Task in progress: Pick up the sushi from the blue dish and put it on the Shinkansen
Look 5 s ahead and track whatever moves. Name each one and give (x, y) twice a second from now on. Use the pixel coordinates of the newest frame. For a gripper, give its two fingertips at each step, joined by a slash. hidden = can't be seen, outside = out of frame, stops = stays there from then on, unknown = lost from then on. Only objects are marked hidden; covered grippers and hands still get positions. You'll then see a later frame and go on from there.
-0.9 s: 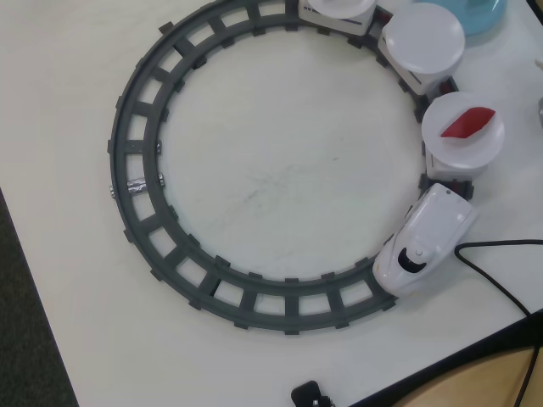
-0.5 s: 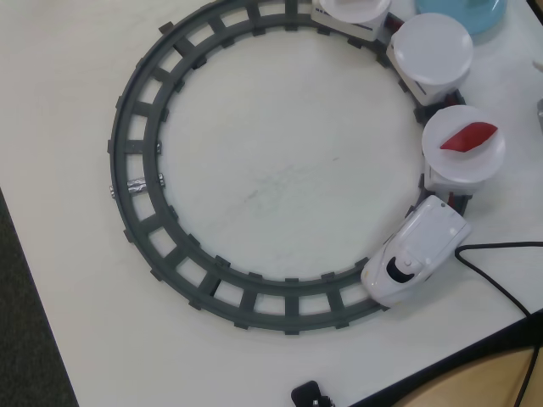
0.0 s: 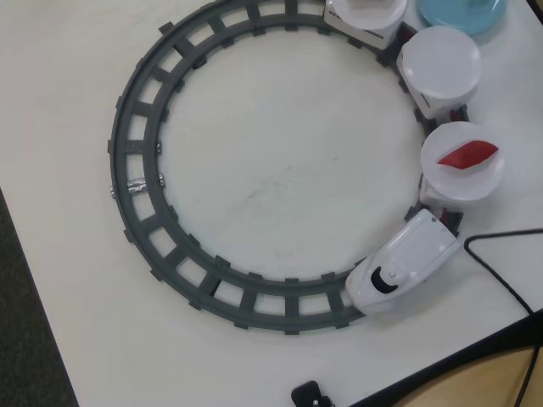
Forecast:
yellow sushi: hidden hidden hidden hidden hidden hidden (535, 98) (513, 135) (485, 180) (457, 218) (443, 225)
white toy Shinkansen locomotive: (403, 262) (387, 272) (371, 282) (353, 290) (334, 296) (314, 299) (294, 302) (275, 300) (256, 298) (237, 295) (221, 288)
train car with white plate: (462, 165) (456, 181) (451, 198) (445, 215) (434, 231) (423, 245) (409, 258) (393, 269) (377, 279) (360, 289) (341, 296)
train car with white plate: (440, 69) (447, 85) (454, 100) (460, 116) (462, 133) (462, 149) (460, 167) (455, 184) (449, 200) (442, 217) (432, 233)
train car with white plate: (367, 8) (381, 15) (396, 21) (410, 31) (422, 45) (432, 58) (442, 72) (449, 87) (455, 103) (460, 120) (463, 136)
red tuna sushi: (468, 154) (464, 172) (459, 190) (452, 209) (443, 226) (432, 240) (419, 256) (402, 267) (386, 279) (368, 289) (349, 296)
red and white octopus sushi: hidden hidden (407, 11) (416, 19) (428, 32) (438, 46) (448, 61) (455, 78) (460, 94) (466, 111) (468, 129)
white robot gripper: outside outside outside outside outside outside (519, 95)/(528, 100) (497, 135)/(507, 137) (469, 185)/(481, 184) (442, 227)/(455, 223) (423, 235)/(442, 231)

